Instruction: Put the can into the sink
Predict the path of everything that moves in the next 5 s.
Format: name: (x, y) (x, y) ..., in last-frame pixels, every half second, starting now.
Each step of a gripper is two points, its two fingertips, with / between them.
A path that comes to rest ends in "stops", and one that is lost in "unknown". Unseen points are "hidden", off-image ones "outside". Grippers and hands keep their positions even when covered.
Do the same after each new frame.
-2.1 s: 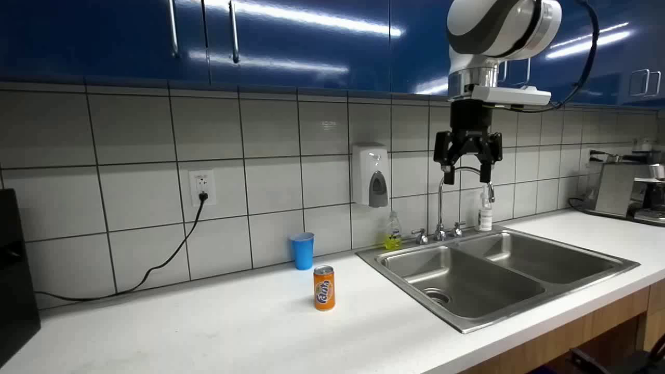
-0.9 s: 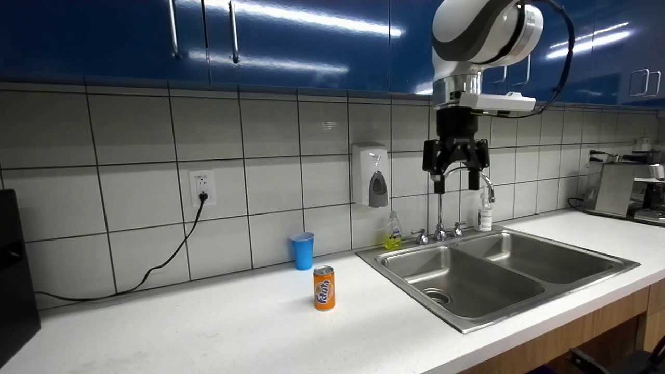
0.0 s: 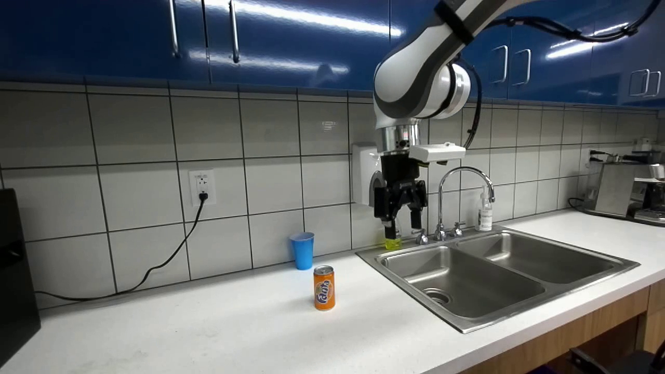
gripper: (415, 227)/(393, 237) (408, 256)/(388, 268) (390, 271)/(371, 284) (373, 274)/(354, 286) (355, 275)/(337, 287) (345, 276)/(327, 289) (342, 272)/(325, 285) (339, 271)/(321, 284) (337, 270)/(319, 282) (336, 271)/(318, 283) (333, 277)/(321, 285)

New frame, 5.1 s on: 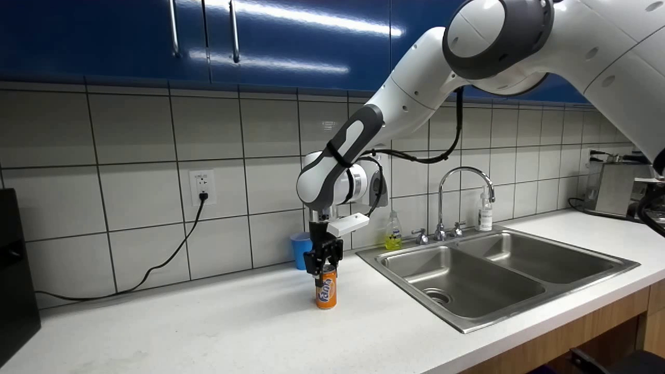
orange Fanta can: (325, 287) (324, 280) (325, 273) (339, 263) (364, 259) (391, 261) (417, 263) (437, 265) (454, 271) (462, 285) (467, 296)
gripper: (332, 277)/(321, 285) (332, 275)/(320, 284) (331, 264)/(319, 272) (346, 255)/(334, 262) (371, 251)/(358, 258) (397, 254)/(384, 260) (425, 255)/(410, 260) (445, 257)/(429, 261) (466, 263)/(448, 266) (475, 278)/(457, 281) (476, 290)/(458, 292)

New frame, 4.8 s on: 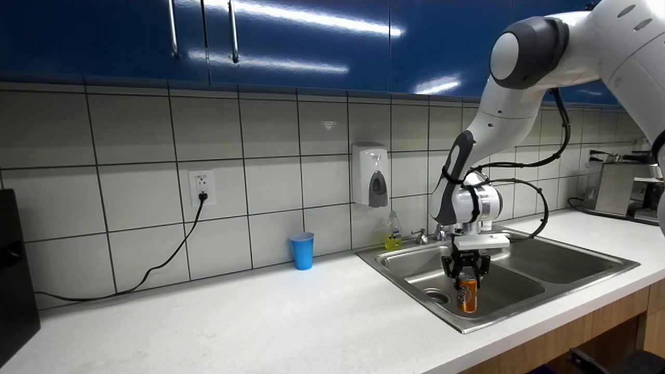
orange Fanta can: (467, 293) (467, 300) (468, 306) stops
gripper: (476, 287)/(458, 289) (475, 295)/(458, 297) (477, 302)/(459, 304) (478, 302)/(459, 305) (477, 289)/(451, 293) (473, 270)/(448, 273) (470, 261)/(445, 265) (478, 255)/(453, 259) (496, 248)/(468, 252) (506, 243)/(476, 246) (506, 243)/(476, 247)

